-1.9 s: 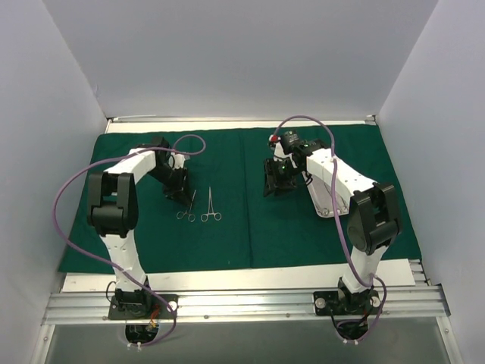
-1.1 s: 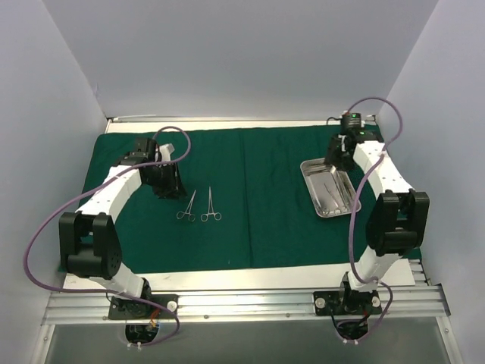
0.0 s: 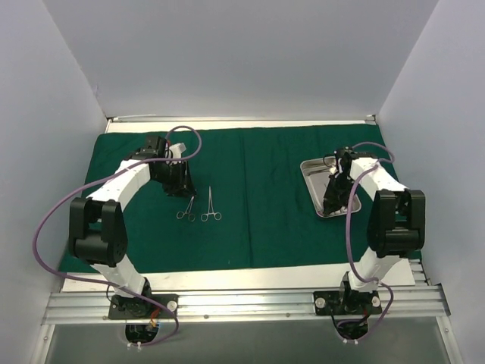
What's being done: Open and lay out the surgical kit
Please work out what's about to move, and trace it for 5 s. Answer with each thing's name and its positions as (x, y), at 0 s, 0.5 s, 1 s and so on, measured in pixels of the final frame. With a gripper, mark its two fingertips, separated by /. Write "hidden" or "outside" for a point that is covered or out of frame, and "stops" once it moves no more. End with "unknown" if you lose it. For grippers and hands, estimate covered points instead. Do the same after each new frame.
steel surgical scissors: (321, 202) (319, 197) (318, 191) (318, 187) (315, 187) (320, 187) (325, 191) (295, 177) (234, 201) (232, 204) (230, 207)
left gripper: (189, 197)/(196, 194) (190, 195)/(197, 192) (190, 193)/(197, 190) (192, 193)/(199, 190) (195, 193)/(202, 190) (194, 195)/(219, 192) (188, 190)/(214, 187) (169, 188)/(197, 181) (150, 192)/(178, 180) (151, 196)/(179, 183) (153, 198)/(180, 186)
right gripper: (324, 213)/(330, 212) (323, 206)/(328, 208) (322, 195)/(329, 198) (320, 185)/(332, 189) (309, 184)/(319, 186) (317, 186)/(322, 187) (322, 190)/(326, 190) (294, 172)/(298, 173) (231, 198)/(236, 198) (228, 200)/(236, 200) (229, 202)/(239, 201)

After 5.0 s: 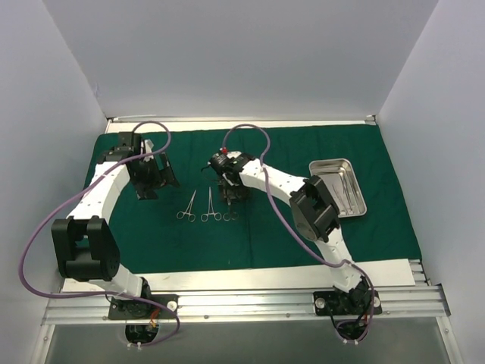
steel surgical scissors: (346, 200) (346, 200) (346, 200) (343, 202) (341, 202) (340, 202) (339, 202) (335, 201) (330, 198) stops
left gripper: (152, 199)/(180, 187) (156, 196)/(183, 186) (159, 194)/(187, 185) (163, 192)/(190, 184) (169, 190)/(194, 183) (183, 182)/(206, 176) (189, 179)/(211, 173) (187, 181)/(209, 173) stops
right gripper: (225, 202)/(236, 202) (276, 193)/(286, 194) (327, 183)/(336, 185) (332, 186)/(339, 189) (331, 187)/(338, 189) (332, 184)/(340, 187) (336, 194)/(346, 196) (337, 203)/(345, 204) (331, 203)/(337, 203) (322, 195)/(330, 197) (316, 183)/(326, 185)

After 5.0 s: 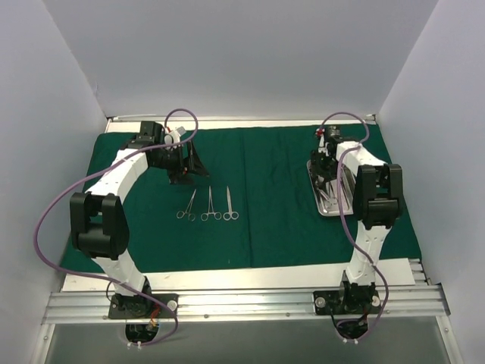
steel surgical scissors: (327, 196) (325, 200) (324, 201) (322, 201) (323, 199) (330, 190) (332, 175) (297, 175) (245, 192) (229, 199) (239, 208)
left gripper: (189, 184)/(210, 176) (189, 185)/(209, 177) (189, 184)/(209, 177) (189, 184)/(210, 176) (190, 184)/(211, 176) (191, 184)/(211, 176) (202, 182)/(221, 177) (202, 181)/(222, 175) (169, 192)/(194, 182) (153, 200)/(179, 189) (148, 205)/(173, 192)
right gripper: (316, 182)/(326, 184) (317, 187)/(328, 188) (318, 187)/(331, 188) (318, 197)/(327, 197) (320, 197)/(326, 197) (328, 183)/(332, 184) (332, 168)/(336, 168) (296, 167)/(300, 168) (242, 185)/(247, 185) (227, 192)/(231, 192) (237, 202)/(242, 202)

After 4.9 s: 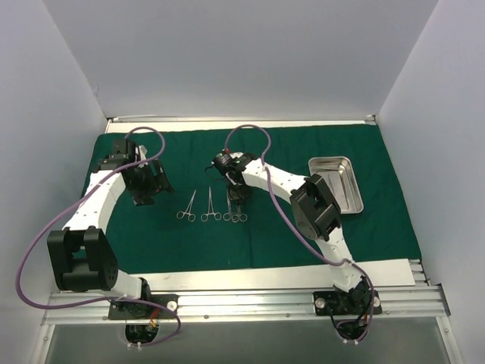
slim steel tweezers: (331, 186) hidden hidden hidden hidden hidden (331, 186) (331, 186) (330, 186) (315, 153) (272, 164)
left gripper: (148, 205)/(174, 192) (147, 205)/(172, 192) (146, 206)/(170, 193) (145, 206)/(169, 194) (145, 207)/(169, 194) (146, 205)/(169, 193) (151, 198)/(175, 186) (163, 190)/(187, 181) (175, 187)/(199, 180) (204, 180)/(226, 174) (223, 182)/(245, 177)
right gripper: (236, 202)/(241, 202) (239, 202)/(244, 202) (243, 201)/(247, 201) (243, 200)/(249, 200) (240, 198)/(249, 197) (252, 186)/(264, 186) (296, 163)/(308, 165) (324, 171)/(335, 174) (326, 179)/(332, 181) (316, 145)/(319, 147) (271, 153)/(273, 156)

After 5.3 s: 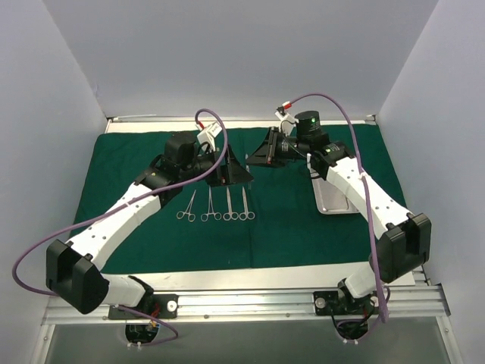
slim steel tweezers: (249, 171) (244, 170) (222, 183) (222, 183) (223, 185) (233, 210) (240, 237) (240, 242) (238, 245) stops
left gripper: (233, 184)/(254, 179) (245, 185)/(249, 183) (222, 200)/(225, 198) (223, 200)/(226, 198) (225, 201)/(229, 198) (221, 207)/(233, 203) (222, 214)/(235, 211) (223, 224)/(234, 222) (224, 232)/(230, 231) (227, 234)/(231, 233) (228, 237)/(231, 235)
right gripper: (246, 160)/(248, 163) (243, 158)/(245, 162) (243, 168)/(249, 171) (229, 173)/(236, 175) (222, 180)/(227, 183) (230, 206)/(233, 208) (237, 234)/(240, 237) (237, 239)/(240, 242) (234, 241)/(237, 244) stops

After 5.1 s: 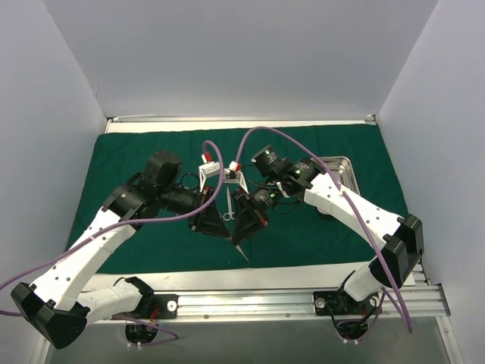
slim steel tweezers: (237, 246) (228, 228) (209, 180) (202, 176) (210, 167) (222, 158) hidden hidden hidden hidden hidden
left gripper: (228, 237)/(231, 236) (221, 222)/(224, 220) (206, 181)/(210, 177) (208, 168)/(213, 164) (206, 164)/(213, 165) (202, 162)/(214, 172) (217, 169)/(230, 170) (233, 180)/(248, 169) (230, 183)/(245, 172) (230, 184)/(240, 176) (229, 185)/(235, 180)
right gripper: (232, 242)/(235, 245) (233, 229)/(242, 228) (228, 161)/(242, 170) (217, 152)/(223, 166) (215, 151)/(219, 163) (218, 150)/(224, 155) (225, 150)/(230, 154) (230, 152)/(234, 156) stops

